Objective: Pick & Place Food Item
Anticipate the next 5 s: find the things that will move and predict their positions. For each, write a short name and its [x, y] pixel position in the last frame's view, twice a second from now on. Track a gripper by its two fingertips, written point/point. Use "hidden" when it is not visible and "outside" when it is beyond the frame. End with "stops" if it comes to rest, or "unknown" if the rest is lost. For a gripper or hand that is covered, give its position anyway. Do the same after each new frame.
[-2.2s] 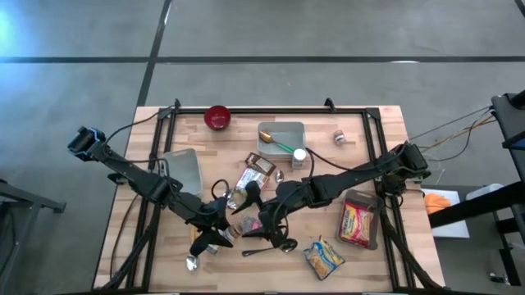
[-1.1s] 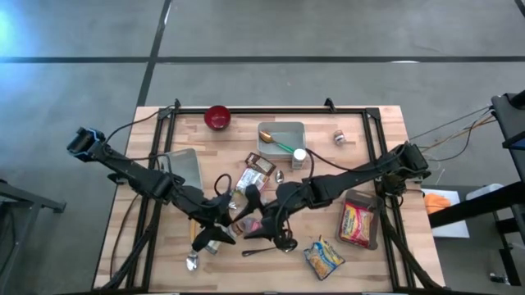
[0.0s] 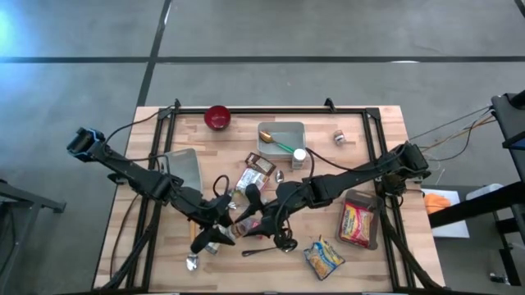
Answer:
small spice jar with white lid: [236, 231] [236, 230] [237, 228] [237, 226] [238, 225] [237, 214] [239, 212] [241, 221] stops
robot's left gripper: [240, 232]/[236, 242] [242, 229]/[239, 238] [242, 229]/[240, 237] [242, 230]/[239, 238] [243, 227]/[238, 242] [238, 205]/[238, 223] [229, 198]/[230, 219] [230, 204]/[225, 228] [235, 208]/[228, 233] [238, 208]/[231, 233] [242, 208]/[234, 232]
robot's right gripper: [242, 235]/[236, 225] [242, 235]/[236, 224] [243, 237]/[234, 221] [241, 235]/[235, 223] [239, 230]/[234, 219] [238, 221]/[234, 209] [238, 218]/[236, 206] [241, 227]/[239, 215] stops

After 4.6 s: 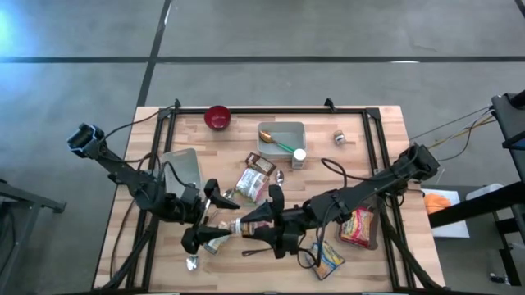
small spice jar with white lid: [243, 227] [240, 224] [240, 225] [242, 222] [240, 208] [227, 191] [209, 176] [196, 172] hidden hidden hidden
robot's left gripper: [240, 208]/[232, 233] [242, 210]/[234, 232] [240, 219]/[235, 231] [240, 217]/[236, 229] [240, 207]/[237, 218] [223, 185]/[224, 193] [206, 175]/[210, 180] [183, 172]/[190, 177] [172, 179]/[179, 184] [177, 178]/[183, 183] [190, 177]/[195, 182]
robot's right gripper: [242, 233]/[241, 221] [241, 230]/[240, 218] [241, 230]/[239, 218] [241, 230]/[239, 216] [239, 222]/[238, 198] [256, 229]/[250, 204] [288, 218]/[283, 195] [297, 221]/[292, 200] [302, 233]/[294, 212] stops

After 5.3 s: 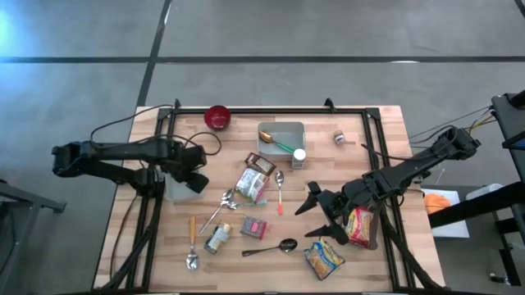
robot's left gripper: [190, 182]/[196, 186] [193, 187]/[199, 191] [192, 186]/[201, 193] [190, 185]/[201, 193] [189, 173]/[201, 182] [196, 199]/[206, 211] [208, 221]/[219, 234] [193, 223]/[208, 233] [187, 232]/[198, 237] [190, 237]/[199, 240] [187, 237]/[196, 241]

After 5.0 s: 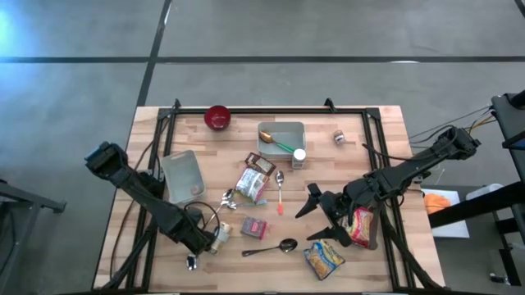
wooden-handled spoon: [192, 244] [192, 244] [190, 242] hidden [236, 137] [253, 132] [270, 128] [272, 132] [267, 138] [276, 131] [277, 135]
robot's left gripper: [187, 237]/[196, 241] [187, 240]/[191, 242] [189, 237]/[190, 238] [199, 227]/[200, 227] [235, 146]/[235, 147] [258, 131]/[259, 132] [277, 127]/[278, 128] [277, 131]/[277, 132] [268, 138]/[268, 139] [280, 132]/[280, 133] [282, 138]/[283, 139]
robot's right gripper: [306, 239]/[296, 219] [306, 239]/[296, 219] [306, 239]/[296, 219] [306, 239]/[296, 218] [297, 221]/[289, 200] [293, 209]/[290, 189] [293, 206]/[289, 186] [294, 203]/[289, 182] stops

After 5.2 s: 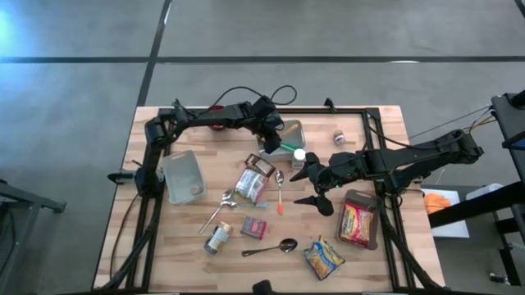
wooden-handled spoon: [277, 137] [273, 140] [269, 142] [264, 145] [261, 146] stops
gray plastic bin: [281, 140] [276, 141] [271, 142] [266, 143] [263, 144] [261, 144] [263, 146] stops
gold spoon with green handle: [278, 143] [274, 145] [270, 146] [266, 147] [263, 148] [260, 148] [261, 149] stops
robot's left gripper: [279, 140]/[279, 141] [271, 144]/[272, 145] [267, 147]/[267, 148] [265, 145]/[265, 146] [265, 143]/[265, 144] [258, 145]/[258, 146] [261, 152]/[260, 153] [264, 149]/[263, 149] [264, 145]/[264, 146] [264, 149]/[263, 149] [271, 145]/[270, 146]

